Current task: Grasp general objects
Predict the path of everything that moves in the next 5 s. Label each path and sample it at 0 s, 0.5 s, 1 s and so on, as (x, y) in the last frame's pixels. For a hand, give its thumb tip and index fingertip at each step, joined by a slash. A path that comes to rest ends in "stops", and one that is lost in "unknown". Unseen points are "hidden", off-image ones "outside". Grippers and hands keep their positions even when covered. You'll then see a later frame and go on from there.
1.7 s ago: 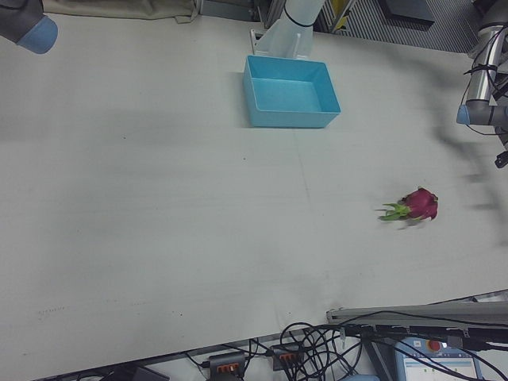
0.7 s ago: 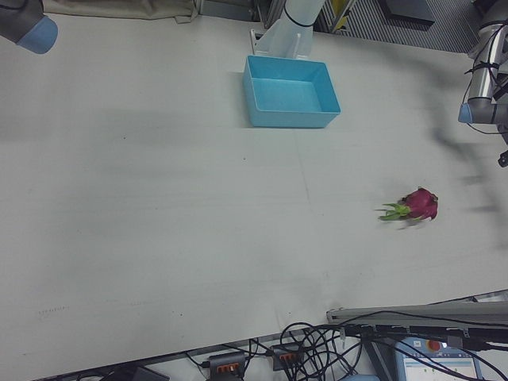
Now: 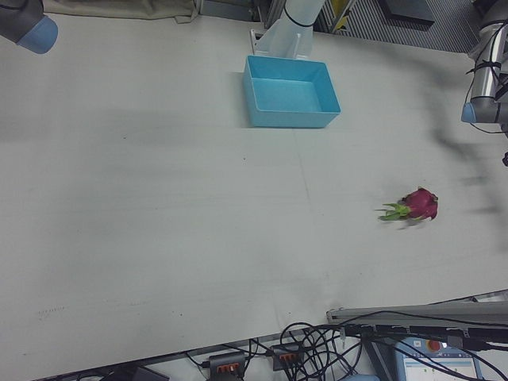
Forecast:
five-fingered robot hand: outside outside outside outside outside (444, 149)/(479, 202) (440, 164)/(473, 215) (431, 167)/(467, 219) (424, 169)/(462, 222) (420, 169)/(459, 223) (415, 171)/(452, 225)

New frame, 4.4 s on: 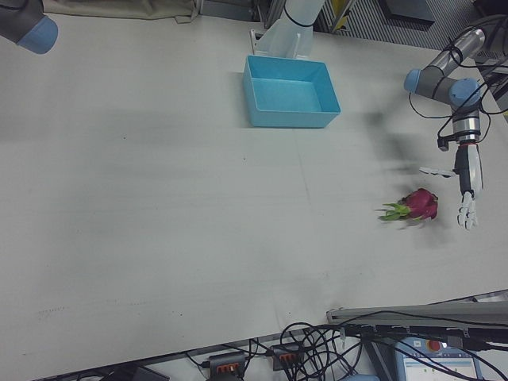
pink dragon fruit: (416, 206) (416, 206) (416, 206) (416, 206) (416, 206) (416, 206) (416, 206) (416, 206) (415, 202) (418, 197) (416, 187)
five-fingered robot hand: (421, 169)/(460, 223) (416, 171)/(453, 225) (410, 173)/(447, 227) (410, 174)/(444, 227) (410, 175)/(444, 228) (409, 177)/(444, 228) (408, 178)/(441, 228) (404, 179)/(427, 225) (405, 187)/(421, 216) (409, 186)/(423, 210) (411, 175)/(420, 202)

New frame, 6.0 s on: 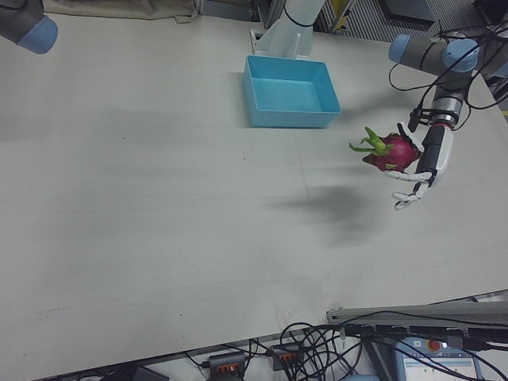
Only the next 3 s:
pink dragon fruit: (391, 152) (376, 125) (349, 92) (322, 58) (305, 41) (297, 36) (289, 31)
five-fingered robot hand: (399, 125)/(386, 173) (391, 95)/(369, 145) (366, 63)/(339, 110) (342, 31)/(309, 75) (327, 15)/(291, 57) (317, 11)/(283, 51) (308, 7)/(274, 46)

